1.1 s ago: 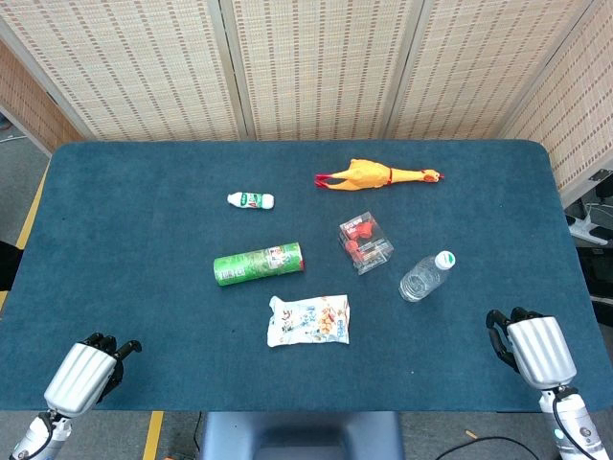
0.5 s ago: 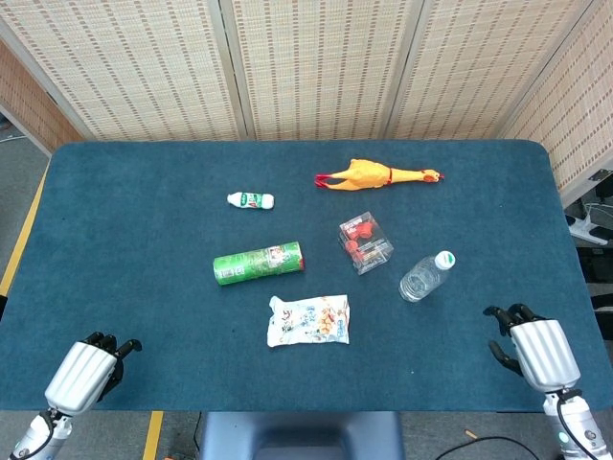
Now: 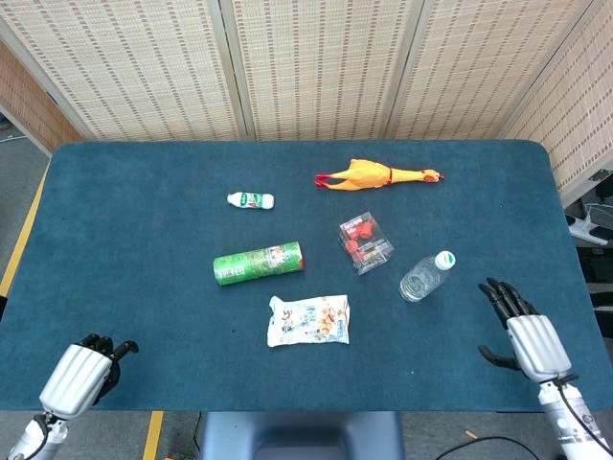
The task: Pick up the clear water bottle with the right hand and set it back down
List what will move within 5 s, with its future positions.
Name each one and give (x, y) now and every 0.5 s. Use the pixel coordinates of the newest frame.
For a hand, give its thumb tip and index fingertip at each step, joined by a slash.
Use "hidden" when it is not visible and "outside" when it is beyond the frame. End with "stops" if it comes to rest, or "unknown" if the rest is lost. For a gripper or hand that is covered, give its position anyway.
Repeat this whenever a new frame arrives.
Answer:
clear water bottle: (425, 277) (425, 277) (425, 277) (421, 277) (424, 280) (421, 288) (412, 298) (419, 293) (434, 284) (421, 299) (424, 302)
right robot hand: (480, 347)/(480, 286) (461, 322)/(473, 262) (435, 304)/(451, 249) (414, 299)/(426, 246) (408, 293)/(414, 259) (405, 298)/(406, 275) (397, 312)/(394, 286) (402, 306)/(398, 282) (436, 301)/(426, 265) (425, 316)/(410, 282) (409, 313)/(402, 293)

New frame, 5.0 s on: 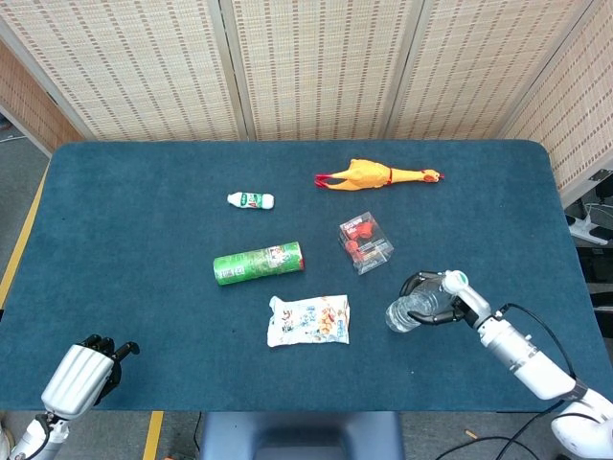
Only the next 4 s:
clear water bottle: (424, 302) (429, 293) (420, 296) (428, 286) (431, 282) (434, 274) (437, 273) (446, 271) (453, 272)
right robot hand: (409, 313)/(402, 293) (413, 305)/(409, 283) (404, 310)/(401, 284) (412, 298)/(411, 275) (412, 292)/(414, 271) (417, 282)/(419, 263) (421, 282)/(427, 249) (434, 284)/(446, 228) (446, 288)/(459, 228)

